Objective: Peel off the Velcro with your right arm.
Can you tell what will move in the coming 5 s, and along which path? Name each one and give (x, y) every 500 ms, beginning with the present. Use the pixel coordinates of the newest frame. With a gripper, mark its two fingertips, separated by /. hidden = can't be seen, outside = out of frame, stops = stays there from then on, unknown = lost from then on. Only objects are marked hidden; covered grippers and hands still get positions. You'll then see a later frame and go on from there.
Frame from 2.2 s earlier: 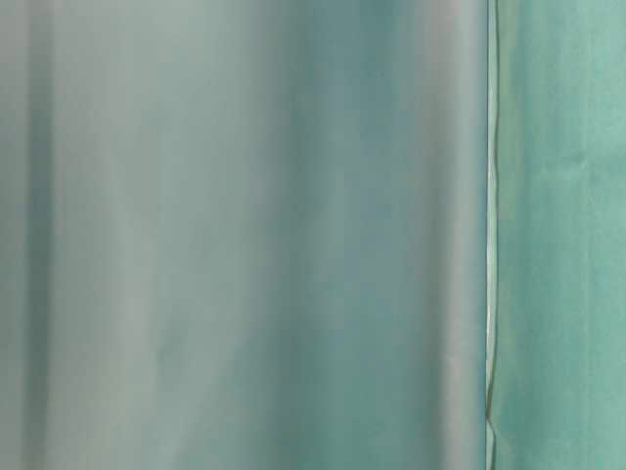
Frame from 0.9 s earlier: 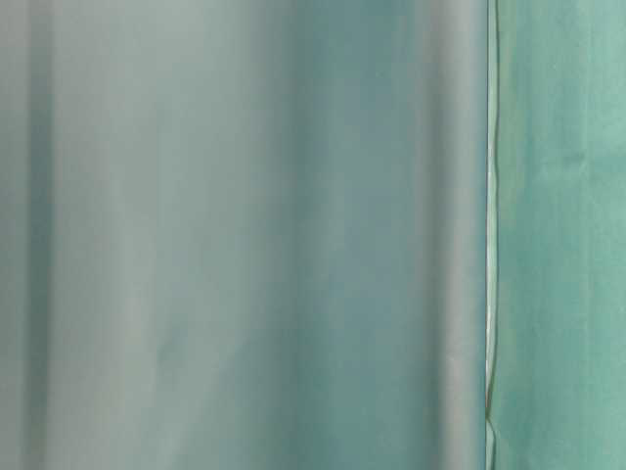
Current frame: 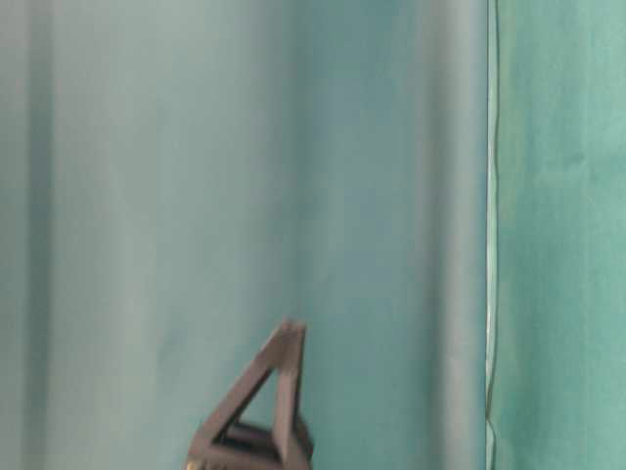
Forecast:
black Velcro strap: hidden hidden hidden hidden hidden hidden hidden hidden (497, 207) (377, 221) (323, 240)
left gripper: (293, 321)/(298, 324) (333, 246)/(337, 250) (391, 202)/(395, 206) (487, 209)/(491, 213) (586, 210)/(587, 213) outside outside outside (507, 210)/(512, 216) (387, 222)/(393, 229) (326, 233)/(339, 244)

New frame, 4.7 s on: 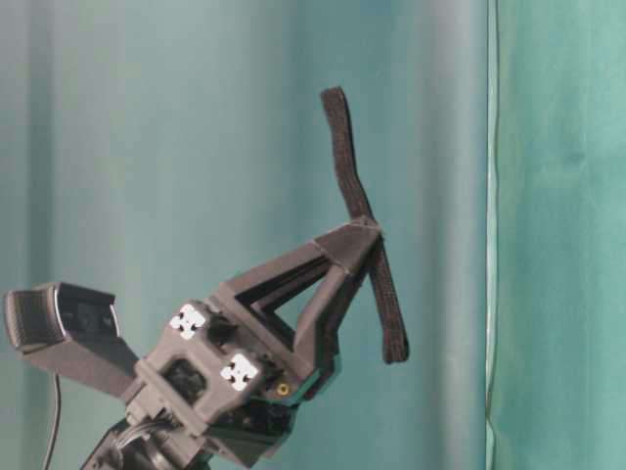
black Velcro strap: (365, 226) (290, 252) (287, 276) (287, 277) (291, 280) (298, 283) (296, 281) (295, 283) (295, 283) (283, 280) (286, 285)
left gripper: (373, 222)/(380, 232) (289, 241)/(307, 253) (281, 265)/(301, 273) (281, 265)/(301, 274) (286, 268)/(307, 277) (292, 271)/(314, 280) (290, 270)/(312, 278) (289, 269)/(310, 278) (288, 268)/(310, 278) (278, 265)/(298, 274) (280, 271)/(301, 280)
right gripper: outside outside (209, 37)/(251, 20) (224, 95)/(260, 84) (231, 139)/(263, 135) (237, 158)/(268, 154) (239, 160)/(271, 156) (243, 167)/(281, 160) (243, 170)/(282, 162) (237, 185)/(272, 182) (221, 170)/(254, 169)

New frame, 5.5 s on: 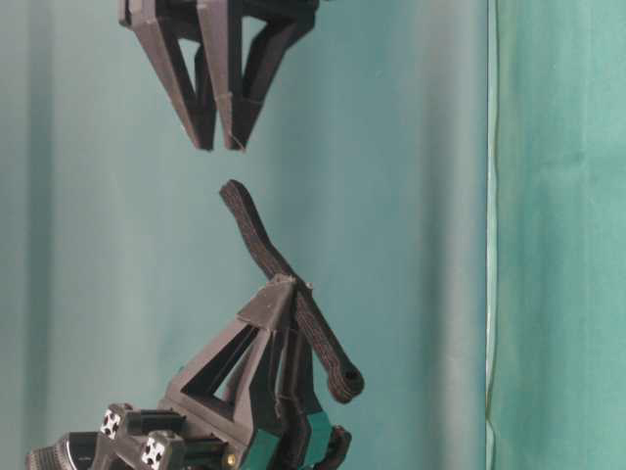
black Velcro strap: (291, 292) (291, 292) (287, 291) (287, 291) (280, 288) stops
left gripper: (286, 278)/(306, 287) (286, 278)/(306, 287) (282, 276)/(302, 286) (282, 276)/(302, 286) (275, 275)/(295, 284) (274, 275)/(295, 284) (274, 275)/(294, 284) (273, 275)/(293, 284) stops
right gripper: (204, 149)/(235, 149) (215, 170)/(246, 170) (229, 185)/(264, 183) (232, 188)/(271, 185) (231, 190)/(269, 187) (232, 193)/(271, 190) (234, 196)/(273, 193) (236, 199)/(275, 196) (231, 207)/(260, 206) (227, 216)/(245, 216) (225, 222)/(235, 223)

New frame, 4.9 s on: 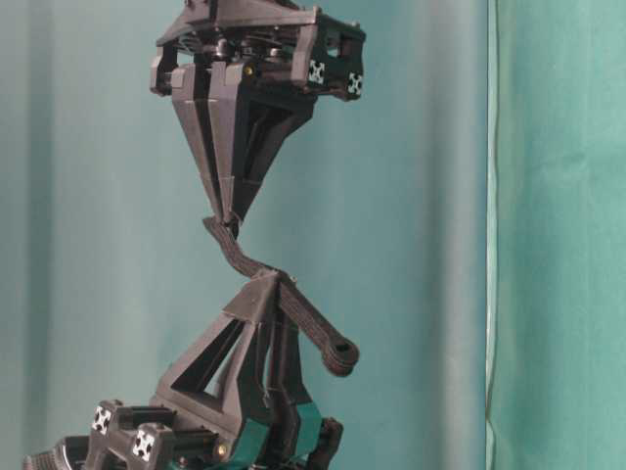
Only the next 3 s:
black Velcro strap: (279, 291) (279, 291) (277, 287) (276, 284) (275, 280) stops
left gripper: (270, 273)/(291, 280) (270, 272)/(291, 280) (268, 272)/(289, 280) (267, 271)/(287, 279) (262, 270)/(283, 277) stops
right gripper: (223, 223)/(233, 224) (234, 217)/(244, 219) (252, 224)/(262, 226) (270, 231)/(281, 232) (300, 243)/(311, 243) (331, 252)/(343, 250) (361, 252)/(374, 250)

